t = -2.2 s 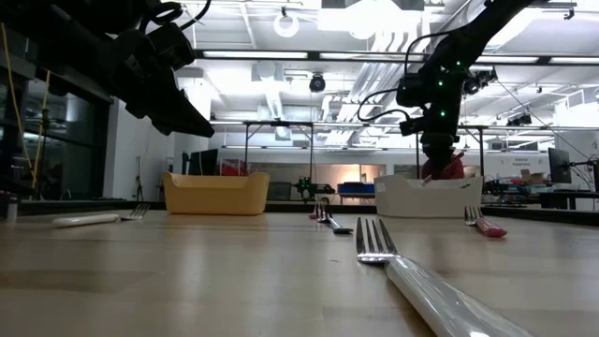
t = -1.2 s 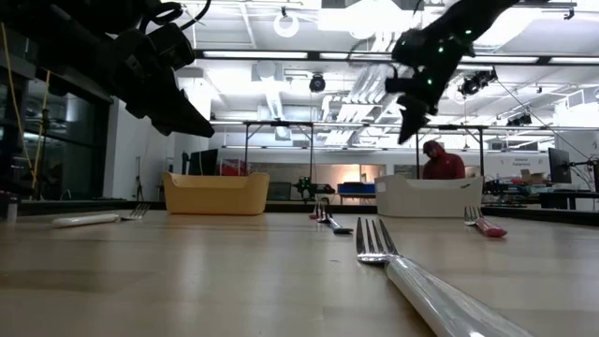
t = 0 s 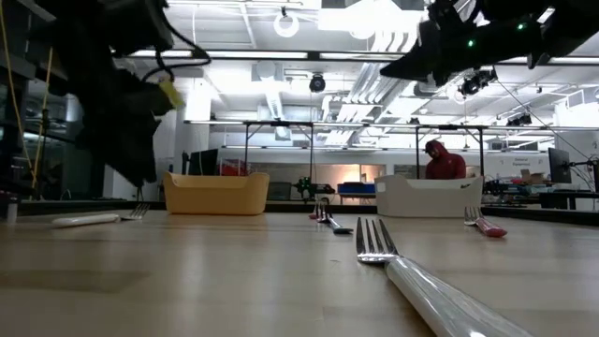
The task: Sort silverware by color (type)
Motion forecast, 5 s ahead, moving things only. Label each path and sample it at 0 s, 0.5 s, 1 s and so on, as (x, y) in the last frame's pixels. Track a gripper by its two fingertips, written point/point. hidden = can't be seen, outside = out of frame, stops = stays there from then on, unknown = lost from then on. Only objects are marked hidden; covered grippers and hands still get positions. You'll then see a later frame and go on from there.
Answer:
white-handled fork: (100, 218) (100, 218) (96, 218) (99, 215) (134, 192) (194, 154) (211, 162) (216, 183) hidden hidden hidden
robot's left gripper: (143, 184)/(155, 180) (122, 209)/(135, 210) (119, 217)/(129, 220) (124, 222)/(125, 222) (167, 189)/(167, 189) (214, 142)/(214, 142) (227, 170)/(227, 170) (229, 180)/(230, 181) (248, 157)/(249, 158) (256, 135)/(257, 135) (245, 135)/(245, 135)
robot's right gripper: (380, 72)/(380, 72) (399, 43)/(399, 43) (399, 43)/(399, 43) (398, 43)/(398, 43) (398, 43)/(398, 43) (398, 43)/(398, 43) (398, 45)/(398, 45) (398, 45)/(398, 45) (398, 49)/(398, 49) (364, 79)/(364, 79) (322, 136)/(333, 141)

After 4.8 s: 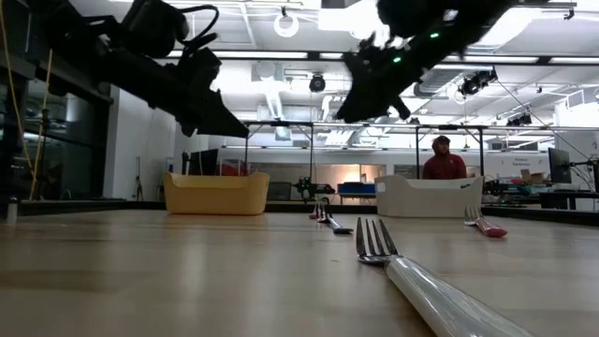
red-handled fork: (317, 213) (317, 213) (320, 213) (329, 213) (340, 200) (367, 157) (398, 120) hidden hidden hidden hidden
robot's left gripper: (247, 133)/(248, 133) (246, 133)/(246, 132) (246, 133)/(246, 133) (246, 133)/(246, 133) (245, 134)/(246, 133) (245, 134)/(246, 134) (244, 136)/(245, 136) (244, 137)/(244, 136) (244, 137)/(244, 136) (246, 127)/(247, 126) (241, 121)/(241, 120)
robot's right gripper: (337, 118)/(343, 122) (315, 170)/(328, 173) (311, 208)/(325, 210) (327, 215)/(336, 216) (335, 215)/(339, 215) (344, 150)/(345, 150) (401, 127)/(402, 127) (429, 185)/(429, 184) (429, 188)/(430, 186) (405, 137)/(408, 137) (366, 125)/(367, 126)

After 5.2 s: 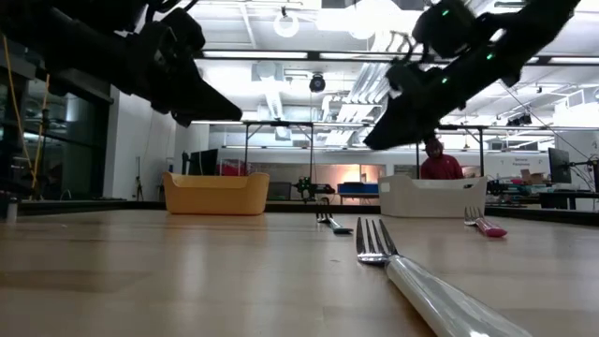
teal-handled fork: (334, 225) (334, 225) (334, 225) (333, 225) (356, 181) (385, 127) (496, 83) hidden hidden hidden hidden
robot's right gripper: (364, 144)/(367, 148) (334, 189)/(341, 199) (321, 202)/(329, 212) (313, 207)/(319, 218) (307, 206)/(307, 207) (338, 137)/(338, 138) (499, 87)/(499, 87) outside outside outside outside

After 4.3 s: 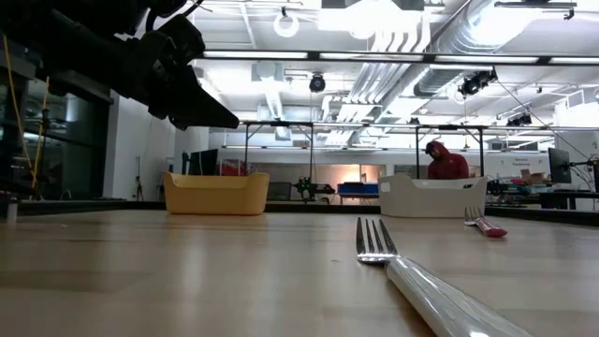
red-handled fork: (485, 224) (485, 224) (485, 224) (485, 224) (485, 224) (485, 224) (489, 224) (496, 225) (508, 225) (497, 204) (455, 165)
robot's left gripper: (238, 124)/(238, 123) (238, 124)/(238, 123) (237, 124)/(237, 123) (232, 134)/(231, 134) (201, 153)/(201, 151) (205, 148)/(205, 147) stops
robot's right gripper: outside outside (544, 97)/(543, 97) (400, 100)/(400, 100) (378, 91)/(378, 91) (421, 173)/(427, 180) (462, 187)/(480, 193) (468, 231)/(487, 234) (481, 237)/(486, 237) (468, 220)/(468, 220) (419, 154)/(419, 154)

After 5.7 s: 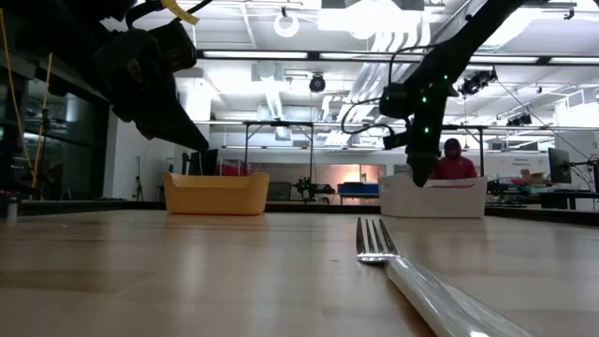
white-handled fork: (431, 293) (431, 293) (431, 293) (431, 293) (431, 293) (431, 293) (431, 293) (430, 295) (399, 276) (325, 221) (252, 166)
robot's left gripper: (207, 148)/(207, 147) (212, 147)/(212, 146) (266, 156)/(266, 154) (316, 204)/(316, 194) (341, 224)/(345, 196) (354, 223)/(363, 196) (372, 244)/(383, 222) (370, 261)/(373, 252) (350, 235)/(350, 235) (274, 153)/(274, 153) (215, 124)/(215, 124)
robot's right gripper: (415, 191)/(415, 190) (413, 186)/(414, 184) (378, 141)/(378, 141) (353, 98)/(353, 98) (350, 92)/(350, 92) (350, 90)/(350, 90) (347, 82)/(347, 82) (348, 84)/(348, 84) (349, 86)/(349, 86) (350, 89)/(350, 89) (351, 92)/(351, 92)

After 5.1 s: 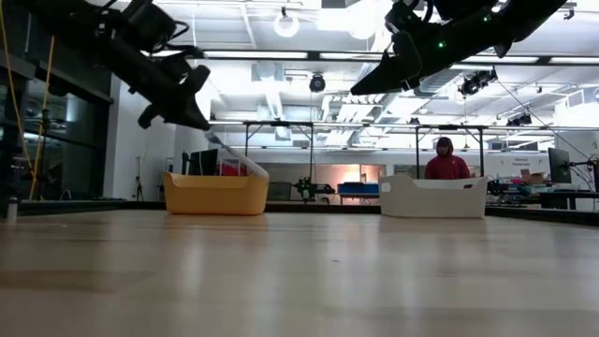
white-handled fork: (237, 155) (223, 169) (218, 181) hidden hidden hidden hidden hidden hidden hidden hidden
robot's left gripper: (209, 126)/(209, 126) (202, 147)/(202, 147) (204, 163)/(207, 162) (197, 141)/(203, 139) (194, 128)/(195, 127) (141, 138)/(140, 136) (12, 185)/outside outside outside outside (190, 133)/(190, 133)
robot's right gripper: (351, 92)/(351, 92) (351, 92)/(351, 92) (351, 92)/(351, 92) (351, 92)/(351, 92) (351, 92)/(351, 92) (350, 91)/(350, 91) (345, 98)/(345, 98) (338, 101)/(338, 101) (338, 100)/(338, 100) (339, 101)/(339, 101) (328, 112)/(328, 123)

